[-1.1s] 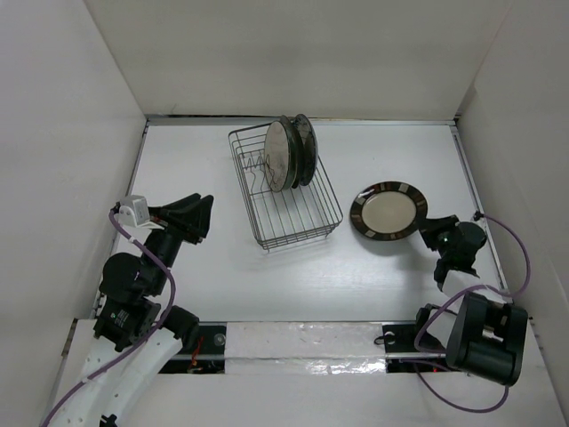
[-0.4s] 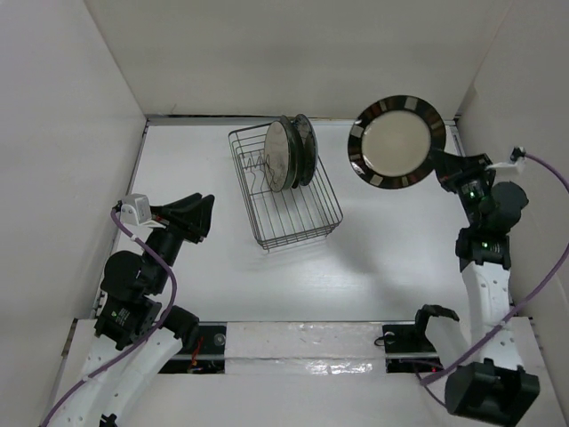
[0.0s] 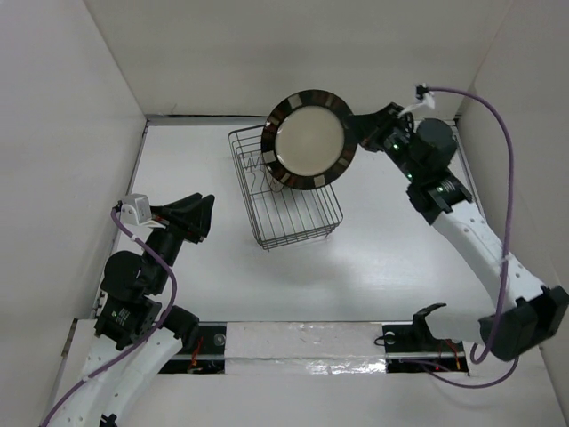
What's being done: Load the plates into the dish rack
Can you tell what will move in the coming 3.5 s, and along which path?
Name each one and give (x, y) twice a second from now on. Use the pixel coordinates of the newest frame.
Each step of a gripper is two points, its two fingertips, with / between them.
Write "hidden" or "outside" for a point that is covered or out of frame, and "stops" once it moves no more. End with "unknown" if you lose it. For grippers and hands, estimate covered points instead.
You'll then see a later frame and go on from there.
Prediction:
cream plate with dark striped rim: (309, 140) (282, 133) (271, 138) (271, 148) (265, 157) stops
robot's left gripper: (202, 191)/(211, 192) (200, 192)/(208, 193) (200, 192)/(208, 193) (200, 192)/(208, 193) (200, 192)/(209, 193) (201, 190)/(213, 191) (201, 189)/(222, 189) (200, 189)/(221, 187)
robot's right gripper: (349, 114)/(350, 115) (301, 108)/(303, 109) (286, 110)/(288, 110) (284, 112)/(285, 112) (270, 136)/(271, 136) (253, 136)/(285, 128) (346, 154)/(378, 157) (381, 181)/(407, 190)

